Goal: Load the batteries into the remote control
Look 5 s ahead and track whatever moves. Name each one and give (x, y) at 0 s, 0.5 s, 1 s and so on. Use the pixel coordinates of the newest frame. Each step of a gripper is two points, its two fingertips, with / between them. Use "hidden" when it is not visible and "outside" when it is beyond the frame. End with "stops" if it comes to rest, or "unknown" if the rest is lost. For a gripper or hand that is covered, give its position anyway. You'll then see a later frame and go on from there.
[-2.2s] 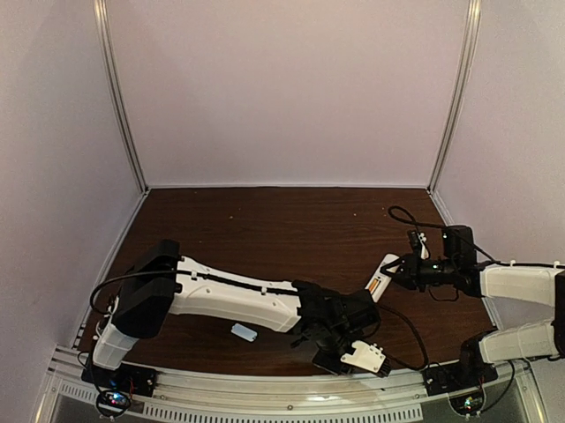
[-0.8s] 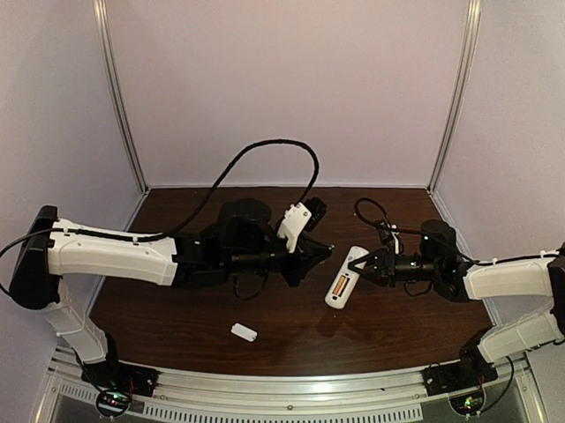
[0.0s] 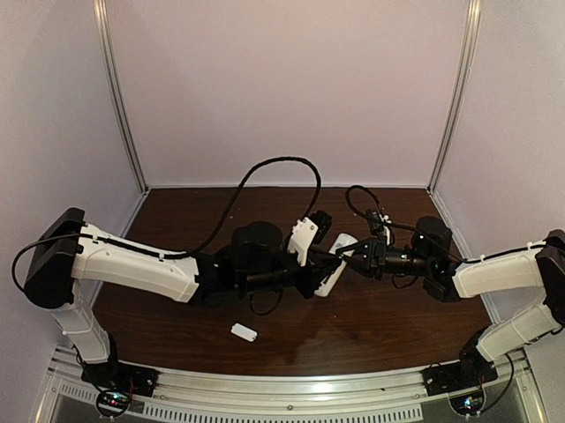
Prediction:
white remote control: (335, 265) (336, 263) (336, 264) (335, 266) (334, 268) (333, 270) (332, 272) (331, 273) (330, 275) stops
orange and black battery: (332, 272) (331, 271) (330, 272) (330, 274) (329, 276) (328, 278) (327, 280) (326, 282) (325, 284) stops
robot's left gripper: (337, 259)/(339, 260) (334, 258)/(336, 260) (331, 261)/(335, 265) (317, 257)/(334, 270) (317, 265)/(323, 287) (317, 295)/(315, 308) (315, 298)/(314, 310) (315, 297)/(314, 308) (315, 303)/(314, 310) stops
robot's right gripper: (336, 253)/(337, 256) (337, 250)/(337, 254) (337, 251)/(337, 254) (337, 255)/(337, 258) (333, 268)/(334, 271) (319, 286)/(320, 289) (315, 291)/(317, 293) (314, 294)/(315, 296) stops

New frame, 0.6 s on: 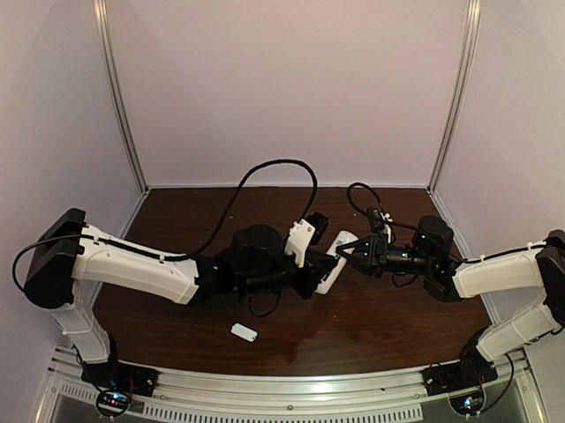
white remote control: (336, 263) (335, 264) (334, 266) (333, 268) (332, 270) (331, 272) (330, 274) (329, 276) (328, 278) stops
orange and black battery: (331, 271) (330, 273) (329, 275) (329, 277) (328, 279) (327, 281) (326, 283) (325, 285) (324, 287) stops
robot's left gripper: (333, 260)/(335, 261) (330, 262)/(336, 267) (313, 251)/(334, 270) (318, 275)/(320, 295) (316, 296)/(315, 309) (315, 298)/(314, 309) (315, 296)/(314, 308) (316, 304)/(315, 310) (315, 302)/(314, 313) (317, 306)/(316, 312) (317, 309)/(316, 313)
robot's right gripper: (337, 250)/(337, 253) (337, 252)/(337, 255) (336, 257)/(337, 260) (330, 272)/(331, 275) (318, 289)/(319, 292) (314, 291)/(316, 293) (314, 294)/(315, 296) (313, 296)/(315, 298) stops

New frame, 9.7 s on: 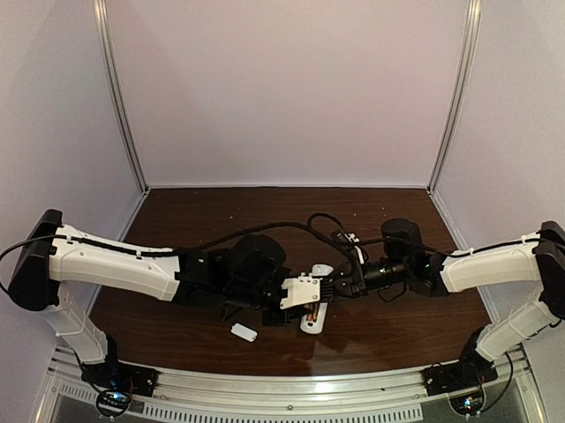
white remote control: (317, 299) (315, 294) (316, 292) (317, 290) (319, 291) (322, 292) (322, 289) (322, 288) (323, 287) (323, 286) (329, 286)
orange and black battery: (315, 310) (313, 306) (314, 303) (314, 301) (315, 302) (319, 303) (318, 301) (317, 299) (318, 297) (318, 296) hidden
orange battery: (311, 310) (309, 305) (309, 302) (310, 301) (311, 301) (314, 302) (313, 300) hidden (314, 296) (314, 296) (320, 295)
robot's left gripper: (311, 297)/(312, 311) (290, 275)/(298, 293) (301, 278)/(311, 290) (312, 285)/(322, 295) (317, 291)/(322, 296) (321, 292)/(323, 294) (321, 289)/(324, 291) (319, 294)/(323, 298) (319, 292)/(321, 295) (317, 287)/(319, 289) (282, 293)/(284, 296)
robot's right gripper: (315, 288)/(317, 290) (314, 283)/(316, 285) (316, 280)/(319, 282) (317, 279)/(319, 281) (318, 279)/(321, 282) (321, 280)/(324, 283) (322, 278)/(325, 281) (322, 276)/(324, 278) (324, 275)/(326, 278) (324, 274)/(326, 277) (328, 274)/(330, 277)

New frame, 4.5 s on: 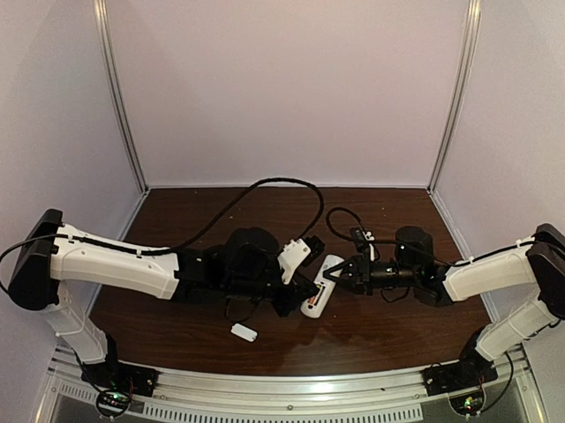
orange and black battery: (318, 296) hidden hidden hidden (275, 316) stops
robot's left gripper: (315, 287)/(317, 290) (280, 295)/(283, 297) (274, 301)/(284, 309) (275, 293)/(294, 310) (305, 291)/(319, 309) (312, 294)/(322, 305) (314, 293)/(323, 302) (306, 290)/(316, 299) (311, 292)/(320, 301) (314, 294)/(322, 302) (315, 296)/(322, 302)

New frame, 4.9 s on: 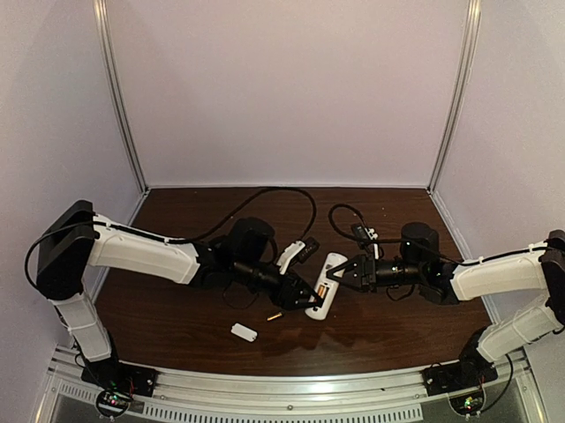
white remote control: (327, 286) (328, 288) (330, 291) (331, 295) (332, 298) (329, 289) (332, 291) (339, 288) (342, 288) stops
orange and black battery: (275, 316) (275, 316) (275, 316) (275, 316) (275, 316) (275, 316) (275, 316) hidden hidden hidden (319, 269)
orange battery: (320, 295) (321, 297) (324, 300) (325, 304) (326, 306) (321, 298) (325, 300) (332, 296) (335, 295) stops
robot's left gripper: (314, 296)/(321, 303) (315, 297)/(322, 302) (317, 301)/(324, 307) (319, 306)/(326, 312) (320, 307)/(327, 315) (315, 295)/(323, 303) (291, 264)/(301, 272) (275, 304)/(281, 312) (274, 312)/(278, 319) (283, 315)/(285, 317) (318, 268)/(320, 268)
robot's right gripper: (327, 275)/(328, 277) (328, 276)/(330, 278) (329, 281)/(332, 283) (329, 284)/(331, 286) (329, 286)/(332, 288) (329, 277)/(331, 280) (330, 281)/(333, 283) (342, 275)/(345, 278) stops

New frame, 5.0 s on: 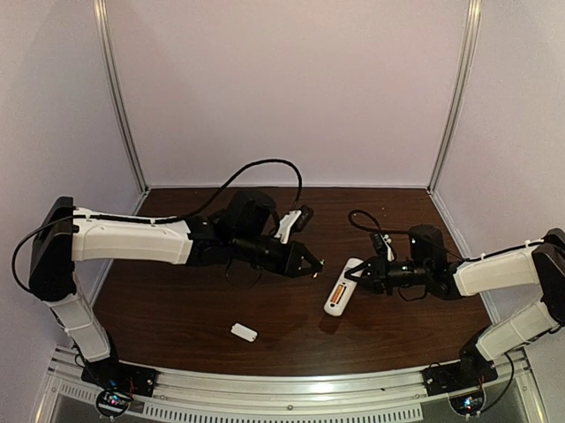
white remote control: (343, 287) (341, 282) (339, 278) (338, 278) (338, 278) (337, 278) (335, 282) (331, 287) (327, 292) (324, 297) (320, 302)
orange and black battery: (319, 269) (323, 270) (334, 285) (335, 285) (335, 285) (335, 285) (332, 290) (329, 295) (326, 301) (323, 306) (320, 311)
orange battery: (337, 294) (334, 290) (332, 286) hidden hidden hidden hidden hidden hidden hidden (313, 314)
robot's left gripper: (318, 268)/(320, 268) (322, 268)/(324, 267) (333, 283)/(335, 284) (339, 278)/(341, 280) (337, 276)/(339, 278) (336, 278)/(338, 280) (333, 277)/(339, 281) (322, 271)/(334, 280) (319, 280)/(320, 290) (322, 294)/(322, 302) (323, 293)/(323, 301)
robot's right gripper: (346, 275)/(348, 278) (344, 270)/(346, 274) (341, 266)/(342, 270) (340, 265)/(341, 269) (340, 264)/(341, 269) (340, 264)/(341, 269) (340, 266)/(341, 270) (340, 268)/(341, 272) (333, 280)/(334, 284) (323, 287)/(324, 290) (319, 290)/(321, 293)

